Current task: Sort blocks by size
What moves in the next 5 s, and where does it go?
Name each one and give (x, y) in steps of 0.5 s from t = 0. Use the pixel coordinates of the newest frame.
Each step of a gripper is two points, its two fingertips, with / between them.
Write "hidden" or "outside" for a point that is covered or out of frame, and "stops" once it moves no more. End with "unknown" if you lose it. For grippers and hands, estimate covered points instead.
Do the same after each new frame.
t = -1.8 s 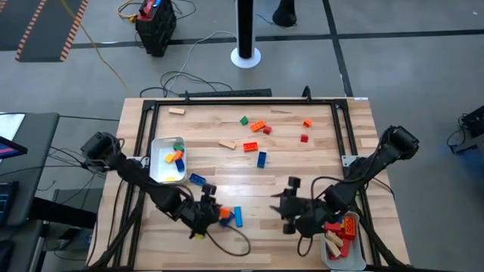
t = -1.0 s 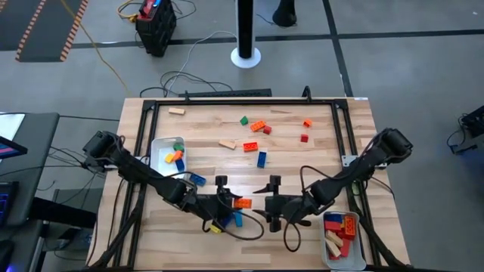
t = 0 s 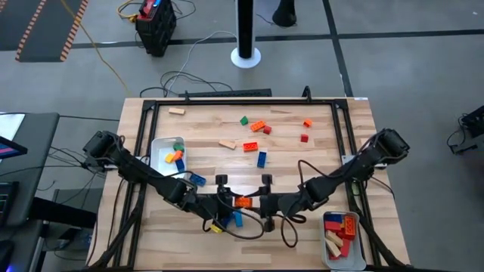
large orange studded brick: (243, 202) (284, 202) (318, 213) (343, 225) (341, 224) (342, 224) (342, 224) (342, 224) (341, 225) (331, 226) (329, 226)
robot's left gripper: (243, 198)/(243, 206) (234, 188)/(234, 206) (227, 195)/(228, 211) (226, 195)/(227, 212) (227, 195)/(228, 211) (234, 191)/(234, 208) (232, 190)/(233, 207) (231, 189)/(231, 206) (231, 188)/(231, 205) stops
robot's right gripper: (244, 206)/(244, 196) (273, 205)/(272, 196) (334, 223)/(337, 214) (343, 222)/(350, 213) (336, 198)/(344, 188) (313, 148)/(321, 140) (307, 130)/(315, 123) (307, 126)/(314, 120) (308, 126)/(314, 120) (309, 125)/(311, 121) (293, 128)/(295, 125)

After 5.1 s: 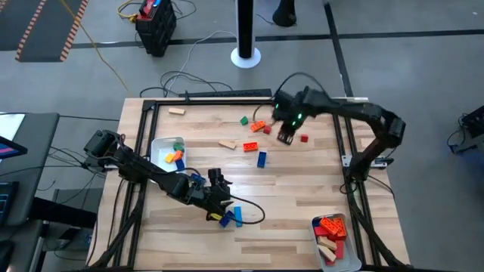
large orange studded brick: (329, 226) (329, 226) (329, 226) (329, 226) (329, 226) (329, 226) (329, 226) (332, 225) (336, 224) (340, 223) (341, 223)
small orange block: hidden hidden (237, 185) (237, 184) (238, 183) (221, 174) (191, 159) hidden hidden hidden hidden
robot's left gripper: (232, 185)/(233, 202) (238, 186)/(240, 202) (240, 184)/(243, 198) (242, 182)/(244, 191) (242, 184)/(243, 189) (224, 175)/(225, 180) (179, 160)/(182, 164) (169, 167)/(174, 174) (174, 161)/(181, 171) (180, 159)/(187, 170) (201, 167)/(205, 179)
robot's right gripper: (284, 133)/(286, 130) (247, 180)/(247, 175) (239, 188)/(238, 183) (240, 189)/(239, 184) (243, 191)/(242, 183) (263, 190)/(263, 179) (273, 195)/(274, 185) (286, 220)/(286, 209) (311, 213)/(312, 205) (312, 200)/(313, 192) (279, 175)/(280, 166)

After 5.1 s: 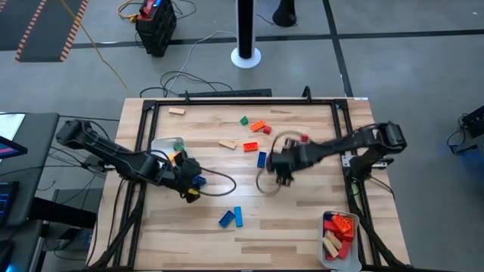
small red cube: (304, 138) (304, 138) (304, 138) (304, 138) (304, 138) (304, 138) (304, 141) (301, 145) (297, 148) (282, 156) (259, 168)
robot's left gripper: (202, 170)/(206, 182) (203, 180)/(206, 192) (211, 164)/(212, 177) (212, 171)/(212, 185) (215, 179)/(215, 193) (209, 179)/(208, 192) stops
robot's right gripper: (280, 168)/(282, 157) (298, 142)/(307, 134) (299, 140)/(310, 135) (301, 144)/(312, 138) (305, 144)/(312, 135) (302, 140)/(307, 130) (297, 147)/(302, 140) (286, 156)/(290, 149) (295, 154)/(301, 142) (295, 153)/(299, 144) (291, 157)/(293, 151)

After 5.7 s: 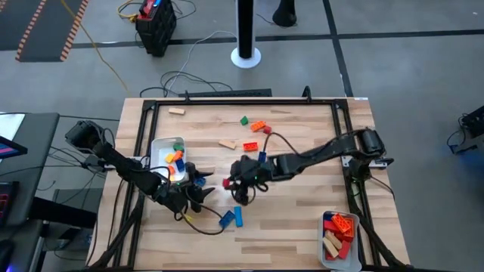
small red cube: (226, 184) (222, 187) (217, 189) (215, 191) (214, 189) (204, 179) (190, 167) hidden hidden hidden hidden
robot's left gripper: (214, 175)/(215, 188) (216, 181)/(217, 194) (222, 186)/(222, 200) (224, 184)/(224, 197) (224, 186)/(224, 193) (216, 177)/(217, 184) (181, 159)/(183, 165) (171, 162)/(175, 170) (189, 175)/(189, 186) (199, 179)/(197, 189) (199, 177)/(197, 187)
robot's right gripper: (226, 186)/(227, 179) (214, 193)/(215, 185) (214, 195)/(215, 186) (213, 195)/(214, 186) (214, 198)/(215, 185) (221, 194)/(223, 180) (228, 194)/(231, 181) (228, 195)/(231, 182) (226, 200)/(229, 187) (232, 201)/(235, 188) (242, 205)/(244, 192)

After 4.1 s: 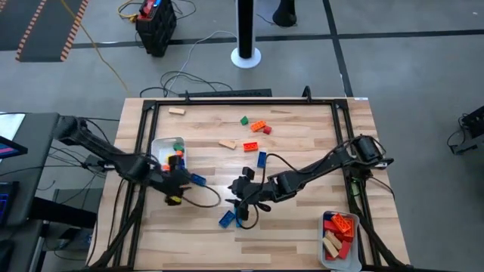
blue studded brick: (197, 180) hidden hidden hidden hidden (222, 196) (224, 196) (226, 196) (227, 197) (227, 196) (255, 206)
robot's left gripper: (191, 176)/(191, 187) (199, 178)/(197, 188) (199, 178)/(197, 188) (199, 179)/(196, 187) (203, 177)/(202, 183) (223, 189)/(221, 196) (228, 197)/(226, 203) (230, 195)/(228, 201) (230, 197)/(228, 203) (232, 195)/(229, 203) (228, 184)/(224, 199)
robot's right gripper: (226, 199)/(229, 187) (237, 202)/(239, 189) (241, 201)/(244, 188) (245, 197)/(249, 184) (264, 200)/(269, 187) (248, 208)/(250, 194) (239, 205)/(236, 191) (232, 200)/(228, 189) (228, 199)/(225, 189) (228, 198)/(226, 192) (248, 207)/(246, 200)

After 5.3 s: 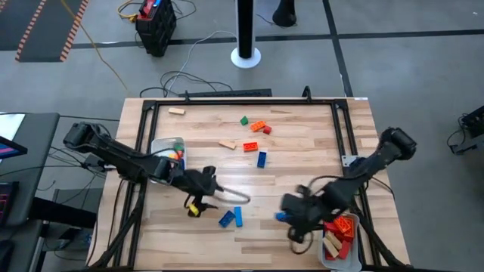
blue studded brick: (283, 216) hidden (351, 258) stops
blue studded brick: (227, 219) (227, 219) (227, 219) hidden hidden hidden (221, 193) (226, 182) (232, 178) (238, 177) (243, 178)
robot's left gripper: (223, 191)/(219, 207) (216, 195)/(213, 211) (211, 210)/(209, 225) (227, 214)/(228, 229) (225, 209)/(226, 223) (221, 207)/(221, 213) (223, 189)/(223, 196) (228, 176)/(229, 183) (233, 172)/(235, 178) (238, 173)/(239, 181) (236, 173)/(238, 186)
robot's right gripper: (283, 221)/(285, 214) (337, 240)/(342, 235) (337, 245)/(350, 238) (299, 206)/(308, 197) (276, 205)/(284, 195) (277, 208)/(283, 196) (255, 203)/(262, 192) (236, 185)/(243, 175) (232, 179)/(238, 169) (231, 174)/(237, 167) (245, 182)/(248, 177)

